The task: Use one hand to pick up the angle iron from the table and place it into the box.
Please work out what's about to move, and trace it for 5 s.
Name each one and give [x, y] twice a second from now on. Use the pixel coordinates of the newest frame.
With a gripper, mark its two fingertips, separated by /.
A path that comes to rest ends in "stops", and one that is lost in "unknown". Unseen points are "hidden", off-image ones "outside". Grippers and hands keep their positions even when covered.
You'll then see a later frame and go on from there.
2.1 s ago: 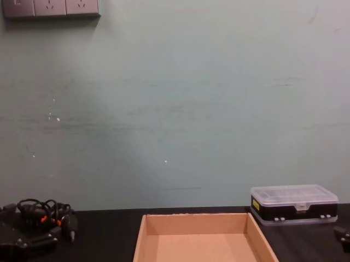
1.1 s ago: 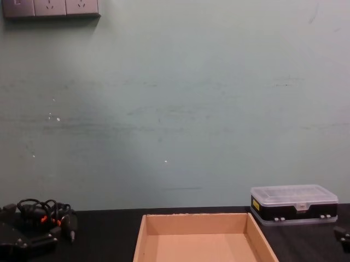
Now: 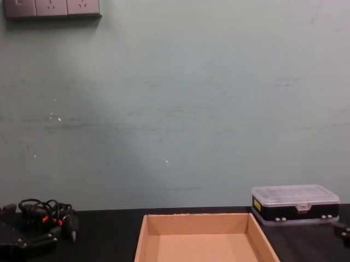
silver angle bracket: hidden hidden hidden hidden hidden hidden hidden hidden hidden [285, 225] [250, 227]
robot's right gripper: [338, 229]/outside outside outside outside outside outside outside outside outside [310, 212]/[312, 209] [255, 213]/[258, 211]

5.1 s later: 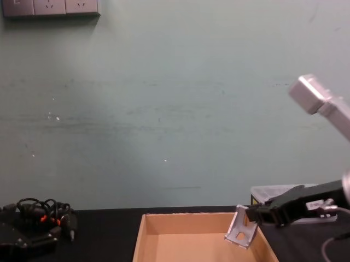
silver angle bracket: [242, 227] [229, 231] [226, 237] [227, 243] stops
robot's right gripper: [250, 214]/[253, 212] [234, 219]/[236, 217] [233, 225]/[235, 223] [232, 227]/[235, 225] [225, 231]/[237, 222] [222, 237]/[246, 219] [231, 234]/[257, 213] outside/[293, 237] outside outside outside

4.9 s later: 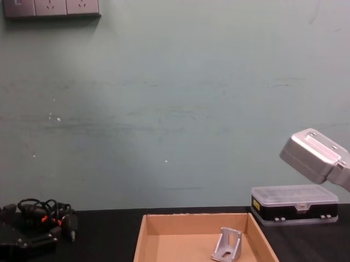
silver angle bracket: hidden hidden hidden hidden [255, 261] [237, 242] [209, 234] [192, 240] [188, 249] stops
robot's right gripper: outside outside outside outside outside [227, 217]/[230, 215] [193, 219]/[196, 217] [181, 229]/[184, 228] [179, 232]/[182, 230] [170, 236]/[187, 227] [165, 239]/[196, 222]

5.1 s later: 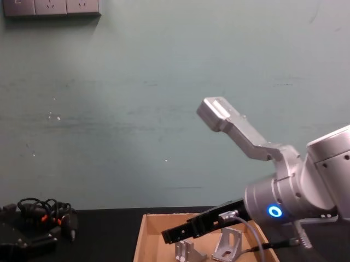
robot's right gripper: [166, 237]/[199, 220] [179, 233]/[214, 215] outside/[226, 250] outside outside outside outside outside outside outside outside

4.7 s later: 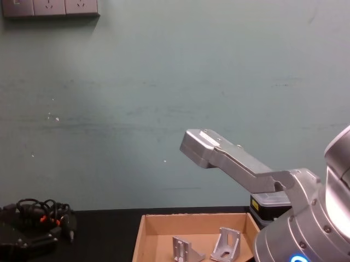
silver angle bracket: hidden hidden [208, 255] [219, 255] [224, 258] [219, 258] [212, 257] [207, 258] stops
robot's right gripper: outside outside [187, 253]/[191, 251] [209, 243]/[213, 242] [214, 248]/[218, 247] [210, 249]/[214, 248] [204, 247]/[208, 246] [198, 249]/[213, 245] [188, 252]/[221, 243] [181, 249]/[221, 237] [201, 215]/[244, 199]

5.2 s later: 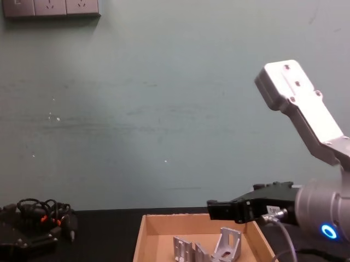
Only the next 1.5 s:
robot's right gripper: [212, 208]/[255, 190] [234, 210]/[277, 190] [249, 222]/[291, 197] [248, 221]/[289, 196]

